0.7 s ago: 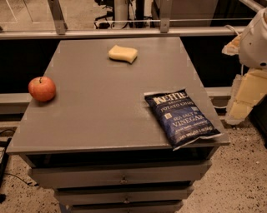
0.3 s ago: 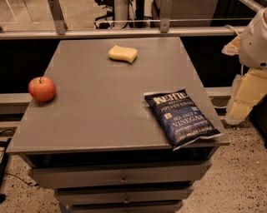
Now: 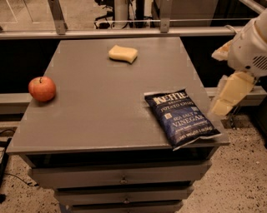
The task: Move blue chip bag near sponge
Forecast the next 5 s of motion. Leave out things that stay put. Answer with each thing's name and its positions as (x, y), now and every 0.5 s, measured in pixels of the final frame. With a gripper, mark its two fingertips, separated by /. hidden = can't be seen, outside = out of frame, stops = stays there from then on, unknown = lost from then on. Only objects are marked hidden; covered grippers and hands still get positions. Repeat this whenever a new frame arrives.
blue chip bag: (181, 118) (181, 118) (181, 118) (181, 117) (181, 114) (183, 106) (189, 84) (191, 78) (189, 61) (183, 39) (172, 30)
robot gripper with yellow fingers: (212, 117)/(213, 56) (192, 116)/(198, 65) (183, 120)/(192, 74) (180, 123)/(189, 85) (177, 118)/(183, 95) (178, 107)/(182, 96) (187, 84)/(191, 75) (188, 79)/(192, 70) (186, 62)/(190, 54) (180, 40)/(184, 33) (170, 31)/(173, 25)

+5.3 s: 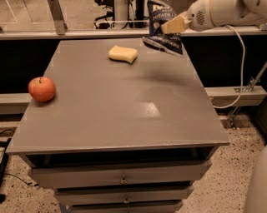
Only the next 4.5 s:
blue chip bag: (164, 29) (162, 36) (159, 48) (156, 52) (158, 51) (159, 49) (157, 50) (154, 51) stops
yellow sponge: (123, 54) (123, 54) (123, 54) (123, 54) (123, 54) (123, 54) (121, 55) (118, 55) stops
robot gripper with yellow fingers: (162, 29)/(166, 24) (161, 36)/(164, 31) (158, 46)/(161, 41) (154, 50)/(157, 44) (146, 52)/(158, 40) (139, 54)/(160, 35) (137, 55)/(158, 36) (139, 55)/(158, 36) (147, 56)/(165, 36) (161, 57)/(179, 38)

